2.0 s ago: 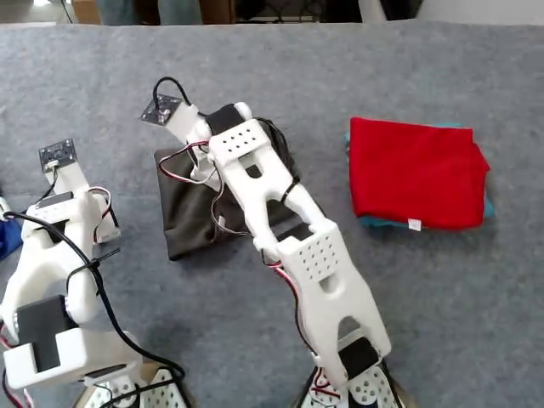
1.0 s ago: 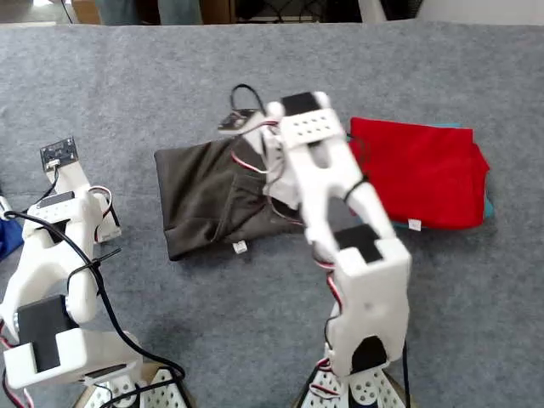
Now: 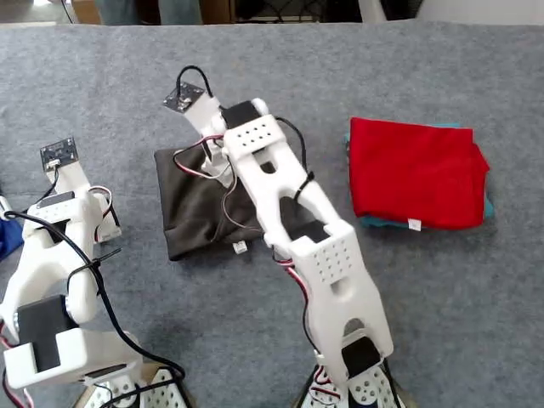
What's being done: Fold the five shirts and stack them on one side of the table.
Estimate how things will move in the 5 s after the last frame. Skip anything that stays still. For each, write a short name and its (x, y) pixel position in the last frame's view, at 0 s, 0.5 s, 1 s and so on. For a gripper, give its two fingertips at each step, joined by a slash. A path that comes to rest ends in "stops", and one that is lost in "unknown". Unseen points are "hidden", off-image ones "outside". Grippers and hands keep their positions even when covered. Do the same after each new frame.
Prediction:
right gripper: (228, 178)/(233, 183) (252, 178)/(257, 183) (225, 183)/(230, 188) (251, 193)/(255, 198) (248, 193)/(253, 198) (232, 183)/(237, 189) (241, 185)/(246, 190) (249, 187)/(254, 192) (271, 204)/(276, 210) (282, 209)/(287, 214) (272, 198)/(276, 204)

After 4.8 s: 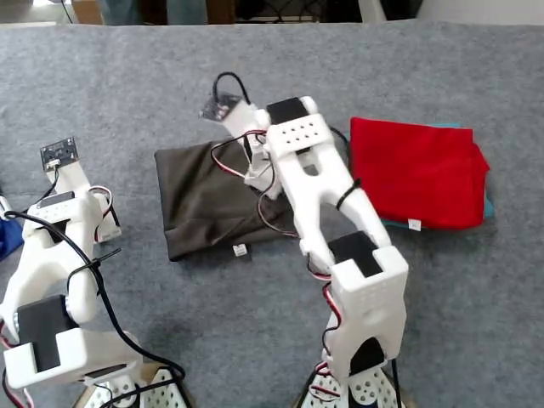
left gripper: (112, 235)/(104, 238) (112, 235)/(104, 238) (112, 235)/(104, 238) (112, 233)/(104, 236) (154, 165)/(151, 171) (161, 164)/(159, 170) (167, 161)/(165, 166) (166, 166)/(164, 171) (164, 157)/(162, 162) (168, 159)/(166, 164) (171, 166)/(169, 171)
right gripper: (270, 191)/(275, 196) (274, 209)/(278, 214) (297, 213)/(301, 218) (309, 200)/(313, 205) (286, 150)/(292, 155) (293, 149)/(298, 153) (289, 146)/(294, 150) (284, 155)/(289, 159) (292, 152)/(297, 156) (298, 163)/(303, 167) (294, 208)/(299, 213)

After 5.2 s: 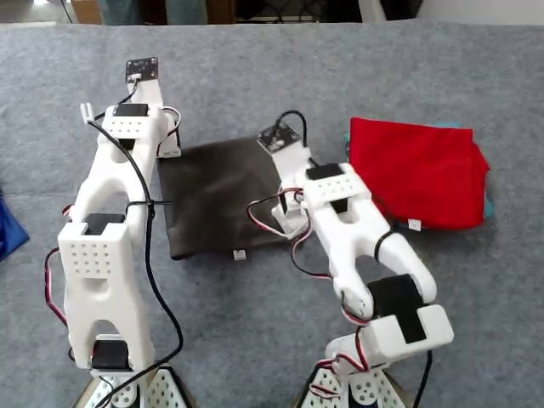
left gripper: (171, 167)/(169, 172) (168, 166)/(166, 171) (160, 151)/(158, 156) (130, 184)/(128, 190) (125, 221)/(122, 227) (125, 221)/(122, 227) (125, 221)/(122, 227) (126, 215)/(124, 222) (139, 184)/(141, 200) (171, 166)/(176, 186) (171, 166)/(174, 179)
right gripper: (290, 231)/(295, 236) (308, 221)/(314, 226) (325, 224)/(330, 229) (309, 257)/(314, 263) (280, 224)/(280, 247) (270, 206)/(264, 233) (265, 205)/(259, 231) (263, 200)/(260, 225) (265, 191)/(263, 213) (269, 208)/(267, 218) (269, 211)/(268, 217)

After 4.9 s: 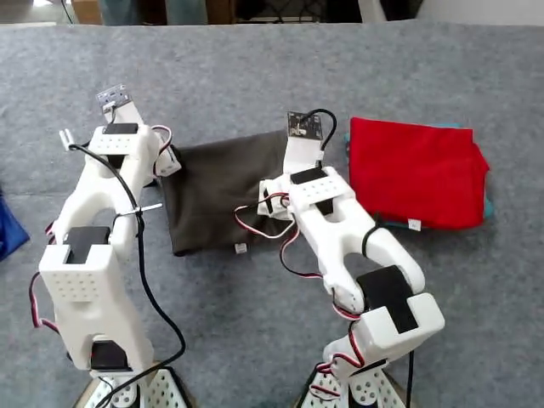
dark olive shirt: (231, 192) (228, 188) (240, 154) (319, 106) (372, 115) (414, 138) (438, 169) (439, 176) (445, 184) stops
left gripper: (171, 166)/(174, 180) (174, 168)/(175, 175) (183, 125)/(184, 131) (254, 79)/(254, 85) (303, 91)/(303, 97) (343, 116)/(343, 122) (335, 118)/(335, 148) (341, 123)/(339, 152) (361, 137)/(358, 166) (357, 162)/(354, 189) (350, 148)/(348, 167)
right gripper: (269, 211)/(268, 217) (269, 211)/(268, 217) (278, 179)/(278, 185) (362, 141)/(361, 147) (414, 145)/(413, 151) (454, 159)/(453, 165) (469, 172)/(468, 179) (469, 175)/(467, 187) (486, 164)/(481, 184) (472, 172)/(467, 190) (476, 158)/(471, 177)

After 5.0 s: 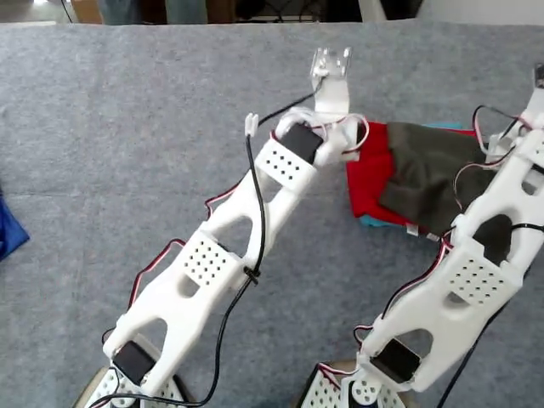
dark olive shirt: (449, 186) (450, 186) (450, 186) (450, 186) (450, 186) (450, 186) (453, 188) (440, 178) stops
left gripper: (350, 148)/(348, 167) (377, 160)/(375, 186) (393, 167)/(391, 197) (396, 171)/(396, 199) (398, 176)/(399, 202) (395, 181)/(396, 207) (403, 198)/(403, 206) (381, 174)/(382, 180) (376, 169)/(377, 175) (367, 152)/(370, 172) (322, 132)/(325, 157)
right gripper: (476, 158)/(471, 177) outside outside outside outside outside outside outside outside (509, 179)/(507, 192) (477, 165)/(475, 176)

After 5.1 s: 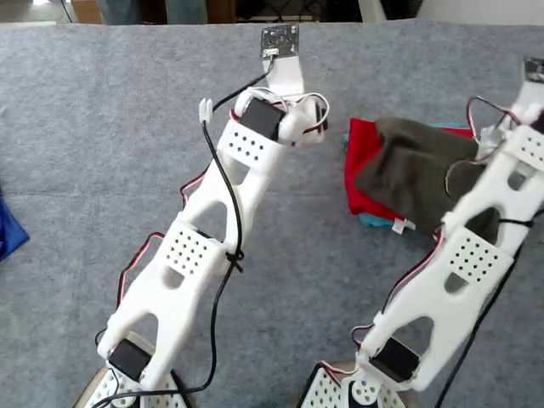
blue shirt with white print: (7, 228) (7, 228) (7, 228) (7, 228) (7, 228) (7, 228) (7, 228) (7, 228) (20, 205) (36, 177) (175, 212)
left gripper: (312, 128)/(314, 153) (291, 131)/(292, 156) (377, 136)/(377, 162) (382, 157)/(381, 179) (341, 132)/(340, 152) (288, 95)/(287, 114) outside outside outside (89, 181)/(92, 190) (163, 198)/(197, 217)
right gripper: (469, 161)/(467, 172) (480, 165)/(478, 175) (518, 214)/(515, 224) (491, 218)/(488, 228) (502, 225)/(500, 234) (524, 231)/(521, 241) (425, 173)/(426, 182) (377, 169)/(379, 176) (367, 168)/(370, 174) stops

